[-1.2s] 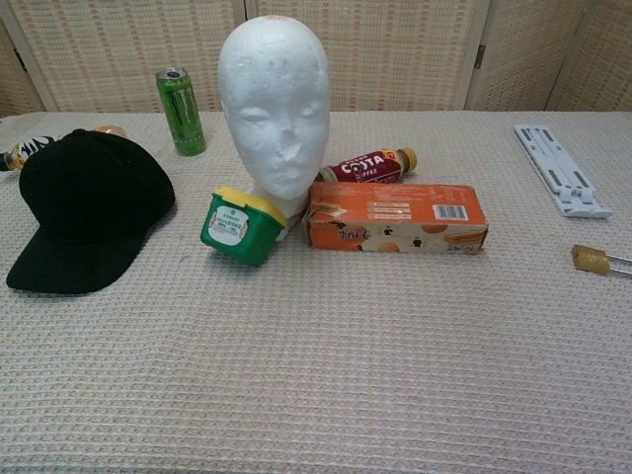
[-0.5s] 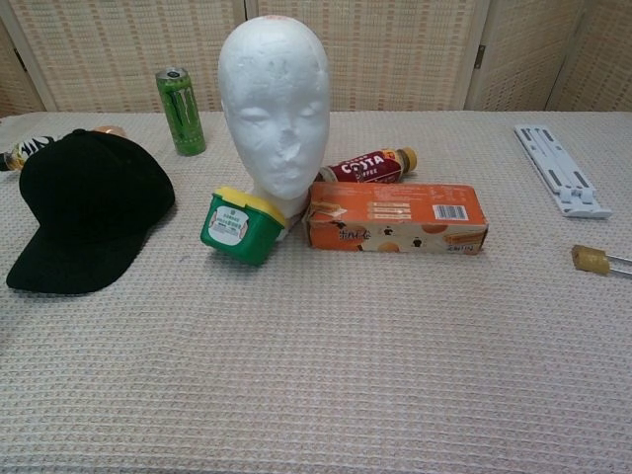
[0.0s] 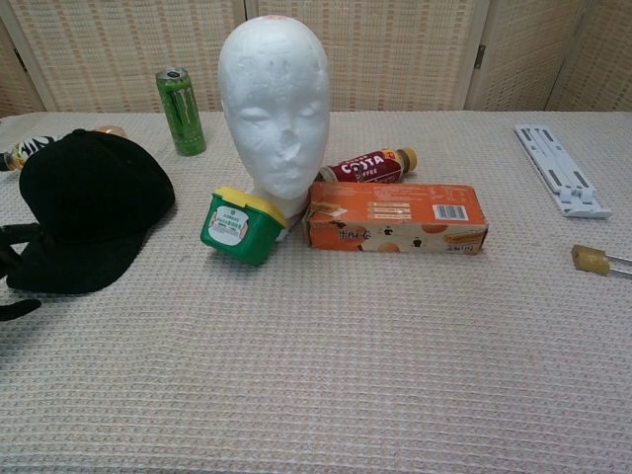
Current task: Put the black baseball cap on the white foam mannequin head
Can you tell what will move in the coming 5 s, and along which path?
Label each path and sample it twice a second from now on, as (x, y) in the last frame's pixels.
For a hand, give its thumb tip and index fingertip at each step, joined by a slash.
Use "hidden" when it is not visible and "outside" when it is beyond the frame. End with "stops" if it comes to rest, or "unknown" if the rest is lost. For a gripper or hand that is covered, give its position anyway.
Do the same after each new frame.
black baseball cap: (91, 208) (91, 208) (92, 209) (97, 187) (100, 160) (93, 131) (100, 63) (169, 1) (260, 5) (293, 13) (277, 39)
five-fingered robot hand: (39, 303)/(51, 240) (55, 303)/(63, 269) (48, 284)/(53, 269) (45, 243)/(49, 230) (39, 193)/(39, 182) (30, 136)/(26, 124) (22, 38)/(26, 20) outside outside outside (176, 50)/(161, 1)

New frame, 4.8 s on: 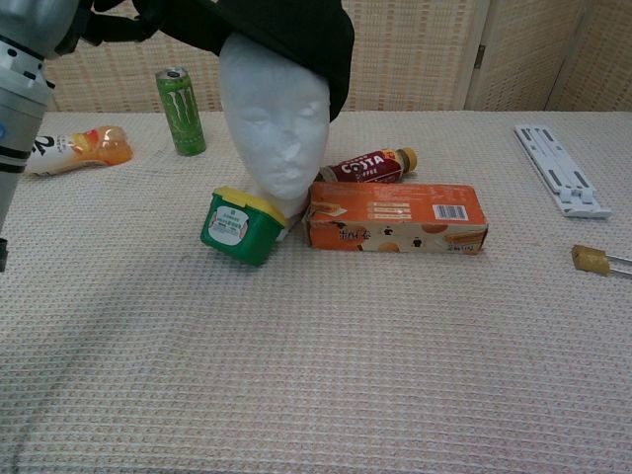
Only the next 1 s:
black baseball cap: (281, 25) (271, 61) (269, 80)
five-fingered robot hand: (168, 16)/(166, 2) (188, 102)/(153, 0) (70, 165)/(67, 10)

